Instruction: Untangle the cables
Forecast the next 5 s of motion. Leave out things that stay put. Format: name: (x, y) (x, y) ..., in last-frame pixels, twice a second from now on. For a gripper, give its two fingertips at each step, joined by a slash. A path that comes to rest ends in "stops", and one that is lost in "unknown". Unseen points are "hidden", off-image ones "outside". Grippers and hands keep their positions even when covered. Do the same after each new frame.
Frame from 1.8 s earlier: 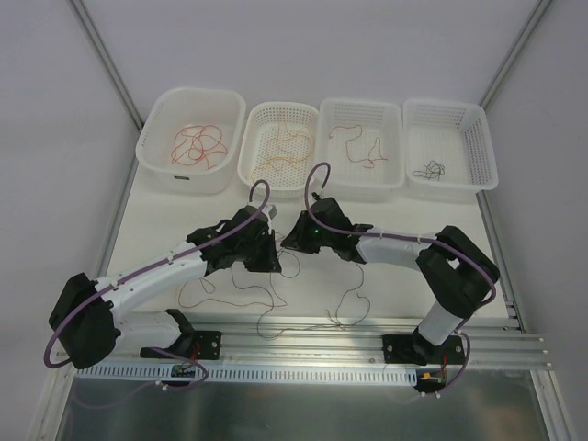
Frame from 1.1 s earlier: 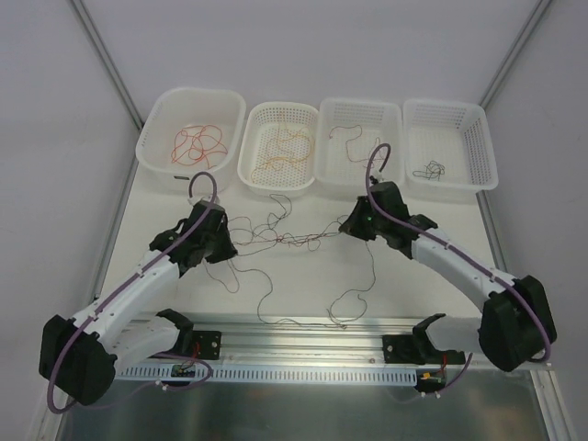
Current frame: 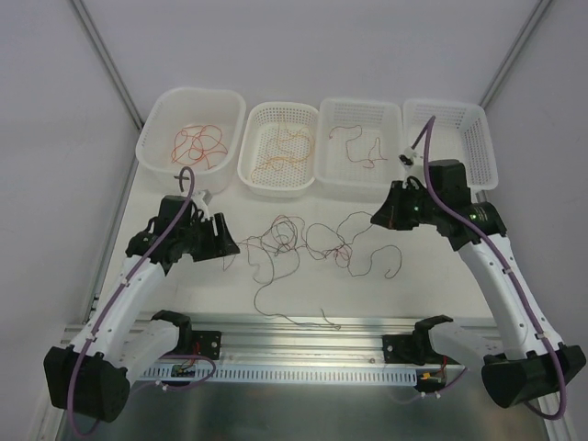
thin black cable: (333, 246) (338, 263) (336, 263) (329, 248) (314, 235) (299, 227) (290, 228) (292, 228) (311, 213) (330, 202) (349, 201)
thin black cable: (279, 266) (283, 274) (281, 276) (280, 270) (267, 262) (259, 259) (263, 263) (263, 264) (272, 259) (296, 252) (300, 260)
thin red cable: (296, 244) (297, 256) (296, 259) (287, 255) (271, 249) (262, 247) (268, 252) (273, 249) (291, 233) (323, 231) (332, 253)
robot's left gripper: (222, 252)/(238, 249) (267, 235)/(289, 250) (308, 234)/(320, 255) (301, 236)/(302, 238) (226, 204)/(227, 204) (218, 215)/(220, 215) (228, 231)/(229, 231) (230, 239)/(231, 239) (224, 244)/(248, 239) (267, 219)/(294, 229) (315, 205)/(339, 222)
robot's right gripper: (373, 219)/(373, 219) (353, 224)/(353, 224) (349, 229)/(349, 229) (366, 222)/(366, 222) (404, 211)/(404, 211) (404, 198)/(404, 198) (332, 227)/(353, 228) (310, 225)/(318, 226) (340, 181)/(340, 181) (353, 181)/(353, 181) (361, 177)/(361, 177)

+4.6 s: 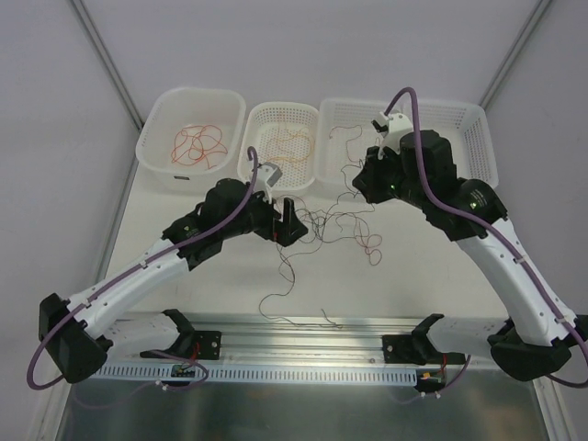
thin black cable: (336, 202) (354, 200) (378, 187) (383, 193) (358, 216) (338, 234) (344, 237) (355, 246) (360, 255) (357, 257) (358, 251)
thin black cable: (300, 252) (300, 263) (300, 270) (276, 271) (264, 266) (271, 253) (276, 253) (282, 262) (285, 269) stops
thin red cable: (331, 235) (333, 259) (324, 270) (281, 271) (262, 258) (261, 244) (275, 245) (282, 258) (287, 267) (291, 268) (298, 262)
robot's left gripper: (281, 215)/(307, 228) (321, 205)/(343, 220) (312, 236)/(321, 239) (262, 236)/(277, 235) (242, 227)/(246, 227) (259, 187)/(260, 187) (277, 194)/(278, 195) (302, 219)/(303, 220) (307, 228)/(307, 229) (297, 234)/(301, 238) (301, 234)/(305, 236)
robot's right gripper: (355, 181)/(355, 181) (362, 179)/(362, 179) (412, 159)/(412, 159) (454, 150)/(454, 150) (431, 204)/(431, 204) (403, 247)/(403, 247) (383, 249)/(403, 252) (338, 223)/(359, 208) (318, 228)/(320, 224) (321, 218)/(321, 218) (327, 210)/(327, 210)

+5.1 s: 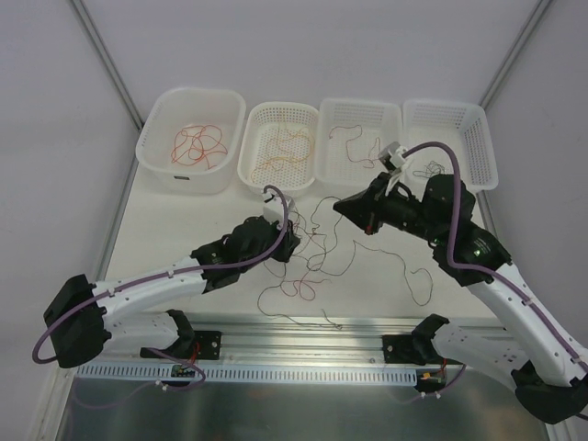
thin black cable: (358, 250) (361, 248) (364, 246) (364, 248) (366, 248) (370, 254) (353, 258) (333, 258) (325, 260) stops
thin black cable: (288, 266) (294, 266) (299, 265) (300, 266) (300, 268) (288, 265) (261, 267) (248, 274) stops
thin red cable: (300, 261) (312, 262) (325, 263) (325, 265) (325, 268) (310, 261) (274, 263) (254, 268) (250, 268) stops
robot's left gripper: (296, 237)/(300, 239) (270, 241)/(273, 241) (269, 231)/(292, 238) (318, 223)/(338, 246) (335, 234)/(336, 235) (298, 229)/(299, 230) (236, 239)/(237, 239) (211, 228)/(213, 228) (223, 235)/(225, 235) stops
robot's right gripper: (335, 204)/(335, 204) (371, 192)/(371, 192) (362, 201)/(362, 201) (355, 205)/(355, 205) (361, 205)/(361, 205) (410, 206)/(410, 206) (406, 249)/(406, 249) (398, 247)/(408, 250) (345, 251)/(370, 248) (301, 272)/(316, 256) (295, 289)/(300, 281)

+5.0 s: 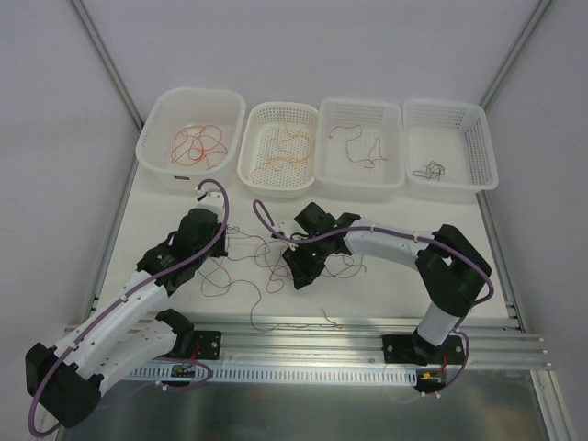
thin black cable: (322, 263) (351, 239) (456, 203) (465, 166) (463, 147) (444, 157) (441, 161) stops
thin black cable: (248, 276) (244, 274) (241, 274) (243, 276) (245, 277) (246, 277) (250, 279) (255, 280) (261, 286) (265, 289) (266, 290)
thin red cable: (248, 268) (239, 263) (233, 263) (237, 264) (239, 265) (239, 265) (244, 267) (254, 271) (269, 278) (279, 282) (282, 285)
robot's left gripper: (222, 236)/(223, 236) (208, 233)/(209, 233) (201, 232)/(202, 232) (217, 239)/(218, 239) (225, 243)/(227, 243) (229, 244)/(230, 245) (236, 245)/(238, 245) (253, 241)/(254, 241) (275, 252)/(276, 253) (284, 259)/(285, 260) (287, 261)/(287, 262)
robot's right gripper: (296, 287)/(299, 282) (344, 221)/(344, 221) (450, 141)/(450, 141) (468, 78)/(468, 78) (479, 64)/(479, 64) (440, 131)/(461, 138) (379, 163)/(405, 166) (299, 254)/(319, 249) (282, 252)/(299, 246) (283, 259)/(296, 248) (288, 255)/(288, 255)

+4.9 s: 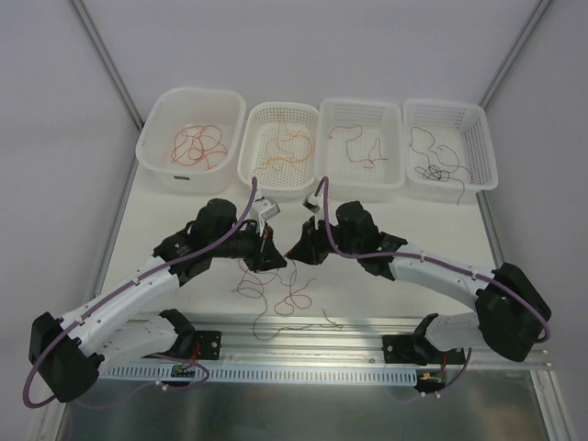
thin black cable: (266, 290) (267, 290) (272, 289) (274, 287) (281, 280) (289, 273) (291, 272) (292, 272) (292, 272) (295, 269) (299, 252)
thin red cable: (281, 285) (283, 285) (290, 283) (293, 282) (307, 280) (314, 273) (316, 274) (316, 274) (316, 274) (316, 274) (322, 264)
robot's left gripper: (287, 261)/(287, 262) (285, 260)/(286, 261) (292, 254)/(293, 255) (295, 255)/(296, 256) (280, 240)/(283, 242) (284, 238)/(295, 247) (290, 237)/(301, 246) (299, 237)/(307, 243) (303, 245)/(305, 247) (286, 218)/(287, 218) (243, 212)/(245, 211)
robot's right gripper: (287, 255)/(288, 253) (291, 259)/(295, 254) (289, 260)/(297, 247) (295, 248)/(295, 248) (320, 256)/(320, 256) (325, 255)/(325, 255) (325, 260)/(325, 260) (327, 259)/(327, 259) (326, 259)/(326, 259) (331, 264)/(331, 264) (357, 262)/(357, 262)

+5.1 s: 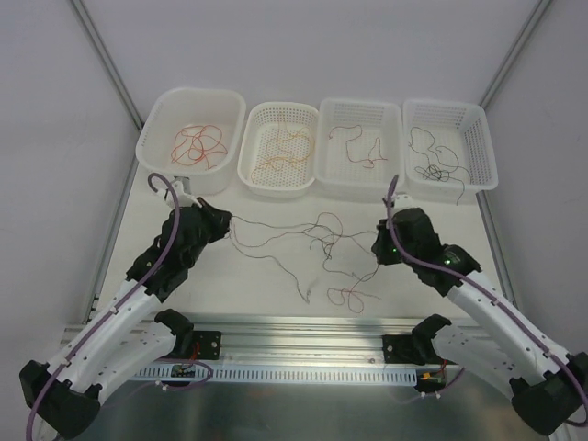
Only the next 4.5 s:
thin black cable: (300, 248) (321, 235) (318, 241) (327, 252) (333, 254) (336, 253) (343, 250) (389, 241) (415, 250) (408, 255)
thin red cable: (323, 261) (331, 247) (338, 260) (333, 270) (336, 270) (337, 270) (338, 267) (342, 263) (325, 271) (327, 275)
robot's left gripper: (228, 213)/(229, 212) (178, 204)/(179, 203) (222, 211)/(223, 211) (264, 231)/(265, 231) (272, 235)/(273, 235) (270, 234)/(271, 234) (249, 225)/(250, 225) (223, 228)/(224, 228) (185, 229)/(186, 229) (213, 226)/(237, 229)
robot's right gripper: (372, 248)/(372, 248) (447, 187)/(447, 187) (377, 235)/(404, 235) (300, 248)/(316, 228) (277, 244)/(291, 222) (279, 232)/(279, 232) (293, 234)/(293, 234) (380, 211)/(380, 211) (421, 209)/(421, 209) (407, 243)/(420, 249)

